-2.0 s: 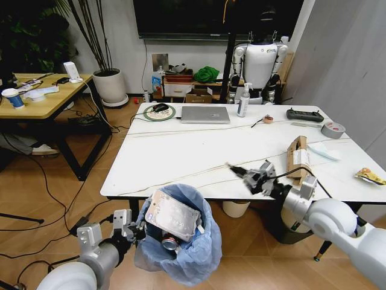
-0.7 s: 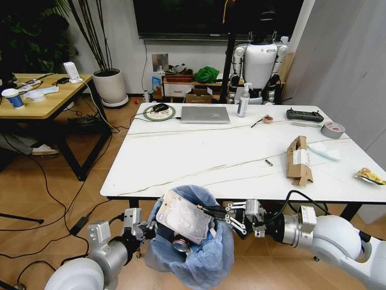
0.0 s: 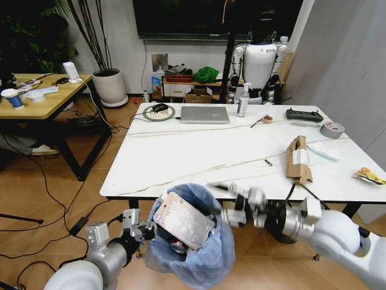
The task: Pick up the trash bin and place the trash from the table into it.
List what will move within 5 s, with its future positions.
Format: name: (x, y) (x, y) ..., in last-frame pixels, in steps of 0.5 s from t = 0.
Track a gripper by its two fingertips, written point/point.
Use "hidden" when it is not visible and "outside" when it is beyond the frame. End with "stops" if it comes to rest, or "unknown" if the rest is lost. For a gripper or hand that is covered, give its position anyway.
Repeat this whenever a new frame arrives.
trash bin with blue liner: (191, 236) (186, 237) (184, 235) (183, 234) (183, 233) (183, 233) (185, 234) (188, 233) (188, 231) (187, 230) (184, 228)
small black battery: (269, 163) hidden (269, 163) (269, 163) (269, 163) (267, 163) (247, 161) (208, 170) (194, 199) (193, 214) (190, 218)
robot's left gripper: (160, 217)/(160, 217) (156, 219)/(156, 219) (154, 217)/(154, 217) (154, 216)/(154, 216) (153, 215)/(153, 215) (153, 215)/(153, 215) (155, 216)/(156, 216) (158, 214)/(158, 214) (158, 211)/(158, 211) (157, 212)/(157, 212) (154, 211)/(154, 211)
robot's right gripper: (210, 187)/(204, 204) (253, 139)/(235, 145) (270, 151)/(252, 153) (273, 160)/(256, 161) (269, 162)/(258, 163) (267, 164)/(265, 164) (257, 161)/(257, 161) (202, 176)/(202, 176) (196, 199)/(196, 199) (200, 184)/(193, 197) (274, 127)/(254, 136)

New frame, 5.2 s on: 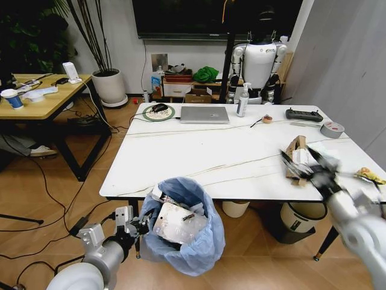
trash bin with blue liner: (183, 227) (183, 233) (184, 240) (186, 242) (188, 242) (188, 242) (188, 243) (187, 242) (183, 241) stops
small black battery: (188, 217) (192, 224) (194, 232) (196, 234) (197, 234) (197, 234) (198, 235) (196, 235) (192, 233) (190, 231) (189, 230)
yellow snack wrapper: (370, 176) (370, 176) (370, 176) (356, 177) (336, 178) (318, 177) (300, 177) (290, 177) stops
light blue face mask: (323, 152) (323, 152) (323, 152) (311, 152) (294, 152) (278, 152) (263, 152) (255, 151) stops
flattened cardboard box: (299, 161) (299, 161) (299, 161) (285, 162) (266, 162) (249, 162) (231, 161) (221, 161) stops
robot's left gripper: (152, 210)/(152, 210) (152, 215)/(152, 215) (154, 222)/(154, 222) (155, 224)/(155, 224) (156, 224)/(156, 224) (157, 225)/(157, 225) (157, 225)/(157, 225) (156, 227)/(156, 227) (152, 225)/(152, 225) stops
robot's right gripper: (309, 151)/(286, 155) (327, 206)/(301, 209) (319, 215)/(294, 216) (319, 211)/(294, 212) (319, 211)/(294, 213) (320, 210)/(296, 212) (320, 209)/(296, 211) (315, 188)/(290, 192) (300, 172)/(279, 179) (297, 170)/(279, 177) (292, 173)/(278, 178)

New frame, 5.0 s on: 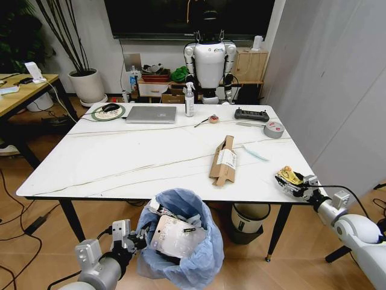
trash bin with blue liner: (181, 239) (180, 238) (183, 239) (182, 244) (184, 246) (193, 242) (203, 238) (207, 240) (209, 243) (205, 246) (195, 250)
small black battery: (189, 230) (189, 229) (191, 229) (192, 237) (196, 240) (205, 236) (214, 231) (218, 234) (220, 239) (216, 241) (207, 246)
yellow snack wrapper: (289, 176) (283, 174) (274, 165) (245, 171) (224, 182) (220, 195) (217, 209) (217, 213) (219, 214) (206, 258) (198, 264)
robot's left gripper: (149, 223)/(149, 223) (149, 222)/(149, 222) (149, 222)/(150, 222) (155, 225)/(155, 224) (161, 227)/(161, 227) (171, 222)/(171, 222) (181, 210)/(181, 210) (184, 214)/(184, 214) (185, 217)/(185, 217) (182, 217)/(182, 217) (170, 228)/(170, 228)
robot's right gripper: (292, 173)/(278, 178) (284, 175)/(280, 176) (279, 169)/(278, 169) (240, 167)/(240, 167) (227, 184)/(227, 184) (221, 210)/(221, 210) (219, 214)/(219, 214) (216, 218)/(216, 218) (217, 209)/(215, 227) (222, 202)/(218, 236) (264, 136)/(244, 147)

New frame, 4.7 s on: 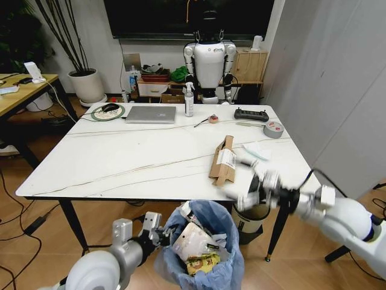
trash bin with blue liner: (201, 250) (191, 250) (189, 248) (189, 249) (189, 250) (189, 249) (189, 248) (189, 247) (190, 246) (191, 245) (191, 242)
small black battery: (213, 246) (203, 245) (201, 244) (201, 245) (201, 246) (201, 245) (201, 243) (202, 241) (203, 240) (203, 238) hidden
yellow snack wrapper: (203, 264) (194, 263) (192, 262) (192, 263) (192, 264) (192, 263) (192, 261) (193, 259) (194, 257) (195, 256) (195, 252)
light blue face mask: (257, 151) (257, 151) (257, 151) (257, 151) (257, 151) (257, 150) (257, 150) (239, 161) (216, 176) (192, 190) (196, 212)
robot's left gripper: (180, 222)/(180, 222) (166, 226)/(167, 226) (164, 225)/(164, 225) (165, 226)/(165, 226) (164, 226)/(165, 226) (164, 225)/(164, 225) (165, 224)/(165, 224) (166, 225)/(166, 225) (167, 223)/(167, 223) (166, 219)/(166, 219) (166, 216)/(166, 216)
robot's right gripper: (224, 184)/(218, 216) (276, 137)/(255, 144) (277, 146)/(259, 156) (270, 146)/(254, 156) (270, 151)/(255, 160) (265, 152)/(255, 159) (264, 157)/(263, 158) (264, 142)/(264, 142) (236, 159)/(236, 160) (209, 197)/(209, 197) (204, 207)/(204, 210)

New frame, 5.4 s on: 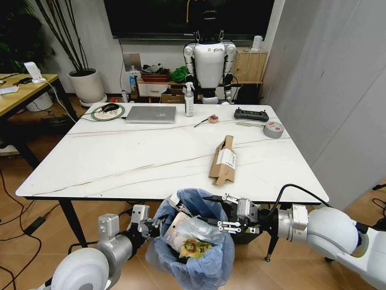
trash bin with blue liner: (191, 240) (189, 240) (187, 241) (185, 241) (183, 241) (183, 242) (183, 242) (185, 240) (187, 239) (186, 238) (185, 234)
yellow snack wrapper: (195, 250) (194, 250) (192, 250) (190, 250) (188, 250) (188, 250) (188, 250) (190, 247) (191, 246) (191, 243) (189, 238)
light blue face mask: (199, 230) (198, 230) (198, 230) (196, 229) (196, 228) (195, 228) (195, 228) (197, 225) (198, 223) (197, 220) (196, 216)
flattened cardboard box: (223, 161) (223, 161) (223, 161) (223, 161) (223, 161) (223, 161) (224, 160) (219, 152) (207, 147) (187, 154) (177, 172)
robot's left gripper: (166, 216)/(166, 216) (165, 220)/(165, 220) (161, 218)/(161, 218) (160, 218)/(160, 218) (157, 218)/(158, 218) (158, 219)/(158, 219) (158, 219)/(158, 219) (161, 218)/(161, 218) (160, 218)/(160, 218) (160, 215)/(160, 215) (158, 212)/(158, 212)
robot's right gripper: (205, 201)/(202, 218) (228, 144)/(211, 160) (236, 137)/(216, 139) (234, 145)/(214, 142) (231, 142)/(212, 139) (229, 143)/(217, 141) (225, 143)/(223, 142) (230, 131)/(230, 131) (207, 115)/(207, 115) (184, 126)/(184, 126) (179, 139)/(179, 139)

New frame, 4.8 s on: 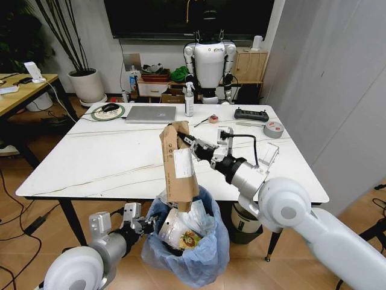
trash bin with blue liner: (186, 236) (184, 232) (179, 233) (175, 232) (176, 235) (178, 237) (180, 239) (177, 240) (172, 239) (174, 238) (175, 242)
yellow snack wrapper: (190, 240) (187, 237) (185, 238) hidden (186, 243) (187, 244) (189, 247) (185, 250) (182, 248) (184, 248) (186, 254)
light blue face mask: (197, 217) (194, 214) (192, 216) (189, 217) (190, 220) (193, 223) (196, 224) (193, 225) (188, 224) (190, 223) (192, 228)
flattened cardboard box: (179, 166) (176, 181) (175, 194) (170, 206) (171, 210) (174, 212) (177, 214) (174, 217) (170, 216) (171, 216) (173, 221)
robot's left gripper: (159, 214)/(159, 214) (158, 210)/(158, 210) (153, 211)/(153, 211) (149, 211)/(149, 211) (148, 215)/(148, 215) (152, 214)/(152, 214) (155, 216)/(156, 216) (150, 218)/(151, 218) (147, 215)/(147, 215) (148, 215)/(148, 215) (150, 219)/(150, 219)
robot's right gripper: (181, 134)/(181, 134) (177, 150)/(177, 150) (181, 162)/(177, 162) (189, 160)/(178, 161) (259, 135)/(240, 131) (315, 163)/(289, 162) (347, 199)/(315, 198) (348, 204)/(315, 203) stops

